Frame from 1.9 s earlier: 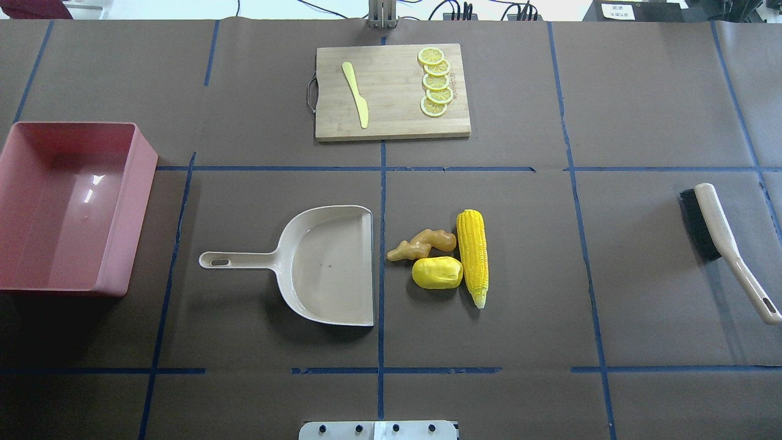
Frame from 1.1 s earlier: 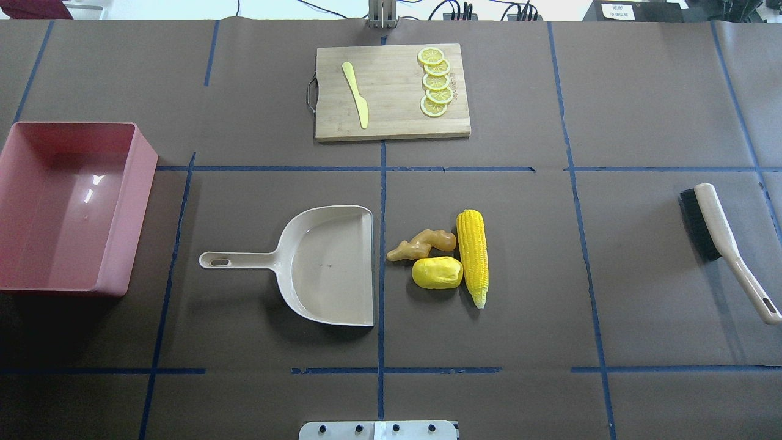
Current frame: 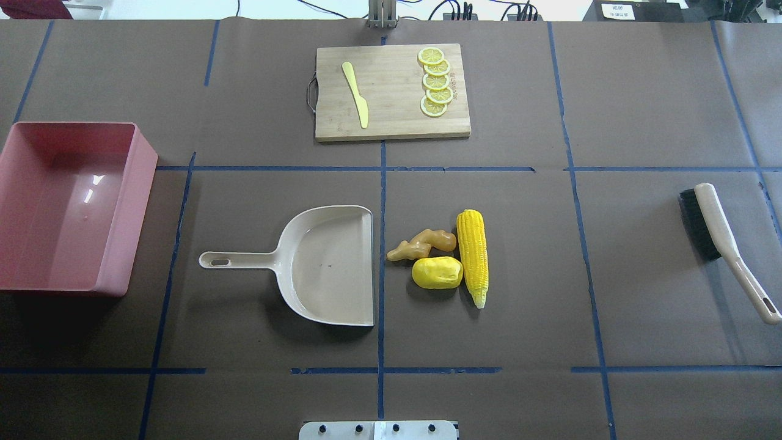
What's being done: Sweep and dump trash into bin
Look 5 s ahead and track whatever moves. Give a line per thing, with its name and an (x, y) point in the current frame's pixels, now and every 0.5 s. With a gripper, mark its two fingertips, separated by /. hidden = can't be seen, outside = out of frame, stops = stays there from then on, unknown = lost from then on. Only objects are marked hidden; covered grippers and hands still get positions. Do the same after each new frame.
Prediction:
white hand brush with black bristles: (725, 246) (725, 246) (725, 246) (725, 246) (725, 246) (725, 246) (722, 245) (712, 237) (700, 232) (695, 234) (694, 238)
robot's left gripper: outside outside outside outside outside outside outside outside outside/(21, 155) (112, 135)/(125, 178) (190, 187)/(196, 234)
robot's right gripper: outside outside (747, 221)/outside (716, 248)/(761, 243) (713, 272)/(755, 267) (722, 278)/(739, 276) (722, 277)/(734, 276) (712, 270)/(724, 268) (697, 263)/(710, 261) (695, 267)/(708, 266) (692, 271)/(705, 270)

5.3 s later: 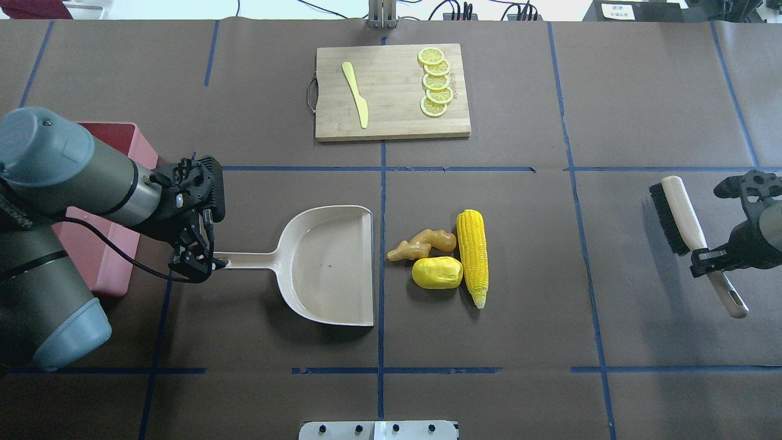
beige dustpan: (310, 264) (310, 264) (310, 264) (310, 264) (310, 264) (310, 260) (308, 246) (303, 237) (298, 239) (306, 248) (315, 258)
robot's left gripper: (218, 218)/(221, 265) (244, 237)/(245, 285) (254, 236)/(256, 282) (257, 249)/(258, 294) (258, 254)/(260, 297) (262, 262)/(263, 286) (260, 256)/(260, 270) (252, 238)/(250, 252) (242, 232)/(239, 247) (248, 241)/(246, 256) (262, 258)/(261, 273)

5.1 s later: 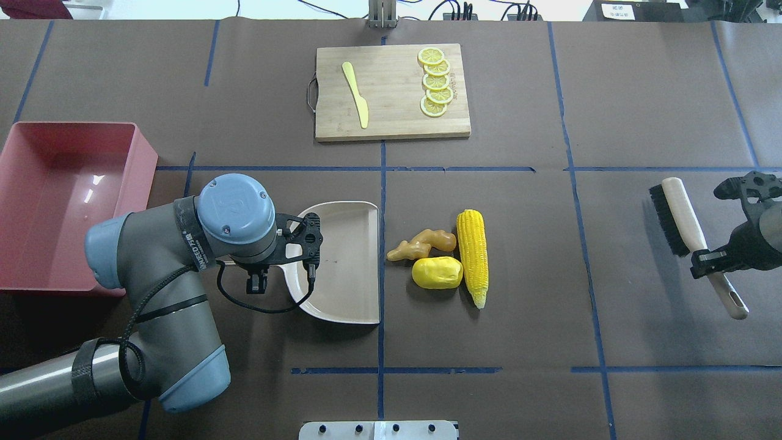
white hand brush with black bristles: (693, 240) (692, 240) (666, 243) (611, 251) (555, 258) (524, 268) (502, 273) (482, 275) (462, 279) (441, 283) (424, 285)
yellow corn cob: (473, 257) (473, 257) (473, 257) (473, 257) (473, 257) (473, 257) (467, 256) (455, 256) (436, 258) (417, 260) (401, 261)
yellow lemon-like toy potato: (437, 273) (437, 273) (437, 273) (437, 273) (437, 273) (437, 273) (431, 273) (419, 276) (400, 282) (381, 289) (366, 289)
brown ginger root: (423, 246) (423, 246) (423, 246) (423, 246) (423, 246) (423, 246) (418, 246) (409, 247) (395, 250) (380, 254) (363, 256)
robot's right gripper: (691, 273)/(704, 272) (690, 273)/(703, 272) (667, 276)/(680, 275) (607, 284)/(620, 284) (551, 290)/(563, 290) (512, 302)/(525, 303) (492, 308)/(505, 309) (469, 308)/(481, 309) (442, 309)/(455, 311) (428, 315)/(441, 316) (411, 319)/(424, 321)

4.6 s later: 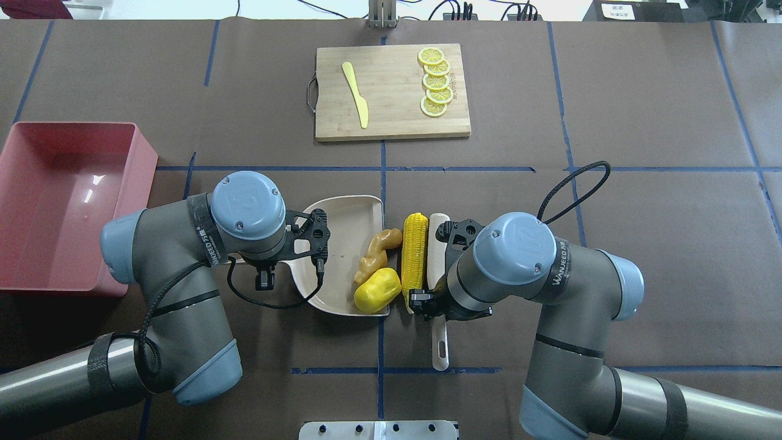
white hand brush with black bristles: (437, 284) (422, 285) (407, 285) (395, 284) (384, 284) (377, 284) (374, 284) (372, 284) (380, 284) (399, 281) (416, 276)
yellow corn cob: (414, 260) (398, 261) (387, 260) (376, 258) (363, 256) (355, 255) (352, 254) (350, 253) (355, 254) (364, 255) (369, 254)
yellow lemon-like toy potato: (378, 290) (364, 289) (351, 287) (341, 284) (332, 281) (327, 279) (323, 276) (320, 274) (324, 273) (332, 269) (338, 269)
brown ginger root: (378, 254) (360, 256) (349, 255) (340, 250) (327, 244) stops
robot's right gripper: (425, 316)/(438, 317) (407, 319)/(420, 320) (392, 315)/(405, 317) (377, 313)/(390, 315) (367, 314)/(380, 316) (362, 314)/(375, 316) (358, 315)/(371, 316) (357, 315)/(370, 317) (366, 316)/(379, 318) (387, 313)/(401, 315) (405, 307)/(418, 309)

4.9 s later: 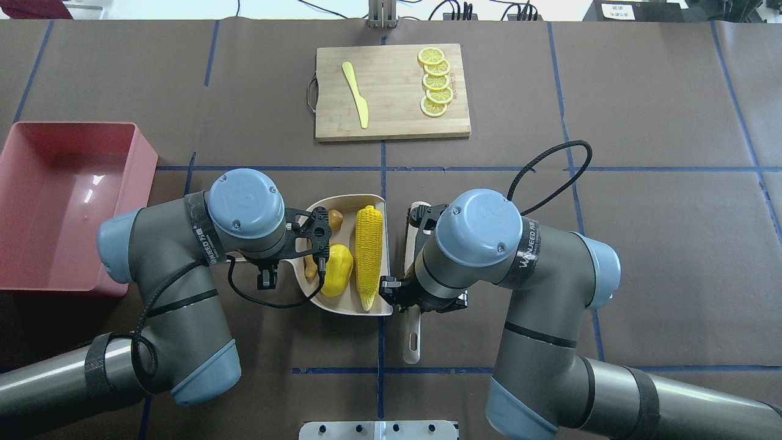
white hand brush with black bristles: (413, 276) (423, 274) (434, 270) (442, 264) (447, 261) (452, 260) (454, 259) (455, 259) (456, 260) stops
beige dustpan: (326, 254) (328, 251) (331, 246) (332, 233) (317, 210) (270, 174) (191, 146) (111, 133) (39, 138) (10, 146) (3, 147)
yellow corn cob: (369, 255) (370, 252) (372, 245) (368, 232) (350, 208) (305, 173) (227, 146) (148, 135) (72, 140) (46, 150) (33, 150)
yellow lemon-like toy potato: (337, 270) (339, 267) (341, 262) (339, 252) (321, 232) (272, 199) (190, 171) (108, 157) (31, 160) (6, 169) (1, 163)
brown ginger root: (323, 242) (324, 239) (326, 235) (324, 225) (310, 202) (268, 164) (195, 135) (120, 123) (45, 124) (17, 131) (5, 124)
robot's left gripper: (273, 255)/(273, 270) (274, 254)/(274, 269) (278, 250)/(279, 265) (279, 247)/(281, 261) (267, 231)/(268, 245) (225, 195)/(225, 209) (148, 163)/(145, 178) (75, 145)/(70, 160) (2, 147)/outside outside outside
robot's right gripper: (401, 308)/(415, 310) (409, 306)/(423, 308) (423, 301)/(436, 302) (431, 295)/(445, 296) (437, 292)/(450, 293) (443, 290)/(456, 291) (445, 290)/(458, 291) (446, 290)/(460, 290) (447, 291)/(460, 291) stops

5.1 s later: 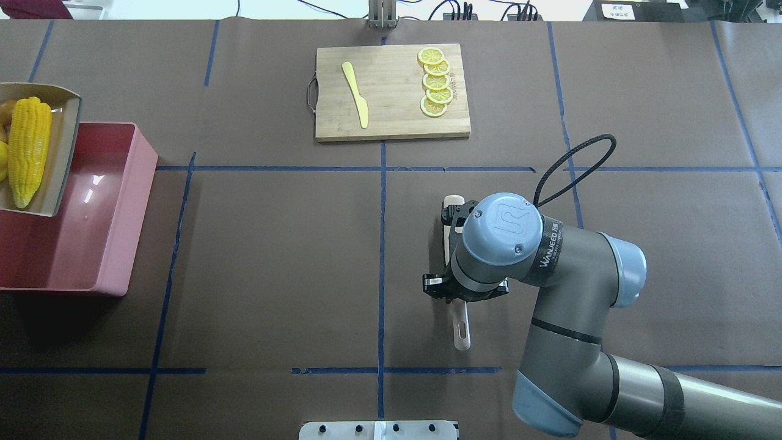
beige dustpan: (2, 147) (4, 159) (5, 170) (5, 164) (4, 156) (4, 145) (4, 138) (4, 133) (4, 129) stops
yellow corn cob: (29, 149) (38, 175) (49, 200) (95, 209) (111, 213) stops
yellow lemon-like toy potato: (0, 160) (0, 186) (3, 213) (52, 259) (60, 275) stops
brown ginger root: (2, 121) hidden hidden (4, 170) (2, 162) (0, 156) hidden hidden hidden hidden (87, 196)

